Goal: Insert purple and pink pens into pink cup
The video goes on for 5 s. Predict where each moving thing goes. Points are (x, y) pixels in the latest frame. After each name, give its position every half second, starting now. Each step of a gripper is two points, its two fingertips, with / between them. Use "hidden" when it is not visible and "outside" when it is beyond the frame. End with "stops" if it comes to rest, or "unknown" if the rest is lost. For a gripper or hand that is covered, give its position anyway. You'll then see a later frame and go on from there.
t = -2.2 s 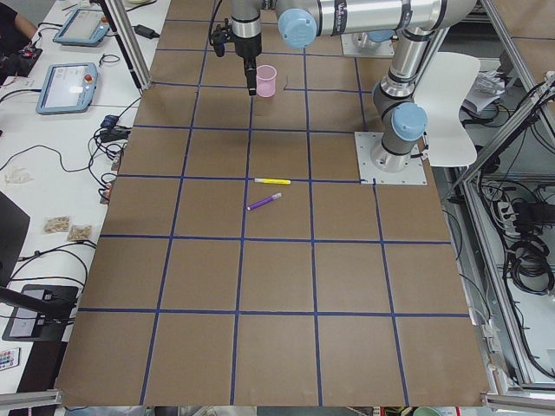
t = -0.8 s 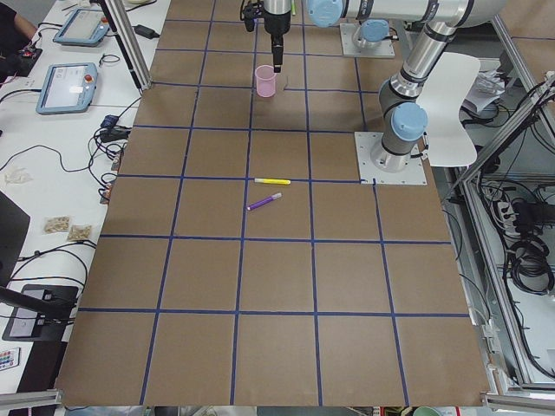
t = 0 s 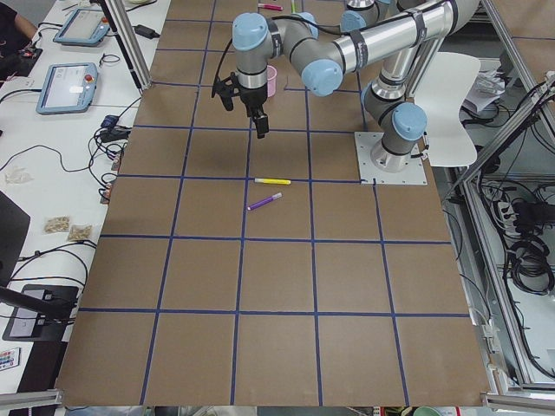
purple pen: (265, 202) (265, 202) (265, 202) (265, 202) (265, 202) (265, 202) (257, 192) (247, 180) (244, 148) (242, 114) (241, 84)
pink pen: (270, 7) (270, 7) (269, 7) (263, 7) (256, 7) (257, 26) (266, 45) (277, 61) (276, 65) (273, 68) (270, 72)
robot's left gripper: (259, 144)/(249, 125) (252, 182)/(240, 163) (256, 204)/(244, 185) (257, 212)/(245, 194) (256, 214)/(246, 199) (254, 212)/(249, 204) (250, 209)/(248, 205) (233, 192)/(231, 188) (219, 143)/(217, 140) (224, 104)/(222, 102) (229, 87)/(227, 85)
robot's right gripper: (275, 3)/outside (276, 12)/(278, 4) (279, 11)/(280, 8) (278, 4)/(278, 2) (268, 4)/(269, 3) (266, 33)/(268, 33) (288, 57)/(291, 56) (287, 65)/(291, 64) (278, 67)/(281, 67) (277, 70)/(281, 70) (276, 72)/(280, 72)

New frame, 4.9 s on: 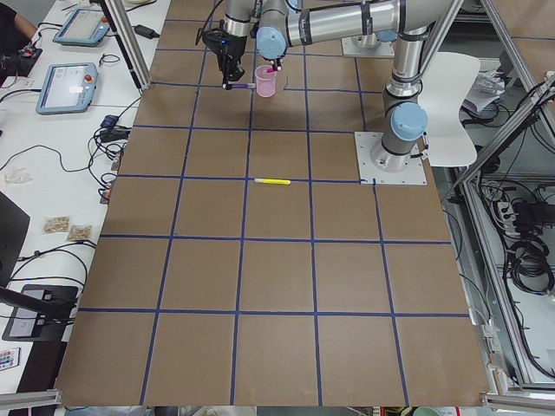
purple pen: (240, 86) (245, 78) (249, 70) (253, 62) (259, 67) (262, 73) (265, 78) stops
pink pen: (271, 71) (269, 75) (268, 78) stops
robot's left gripper: (228, 90)/(226, 87) (232, 79)/(230, 77) (239, 69)/(236, 66) (244, 64)/(242, 62) (249, 69)/(247, 66) (253, 72)/(251, 70) (257, 73)/(249, 66) (252, 66)/(244, 54) (241, 77)/(238, 64) (245, 90)/(243, 74) (264, 81)/(264, 63)
robot's right gripper: (277, 72)/(280, 72) (267, 68)/(277, 67) (246, 49)/(261, 48) (246, 14)/(257, 8) outside outside outside outside stops

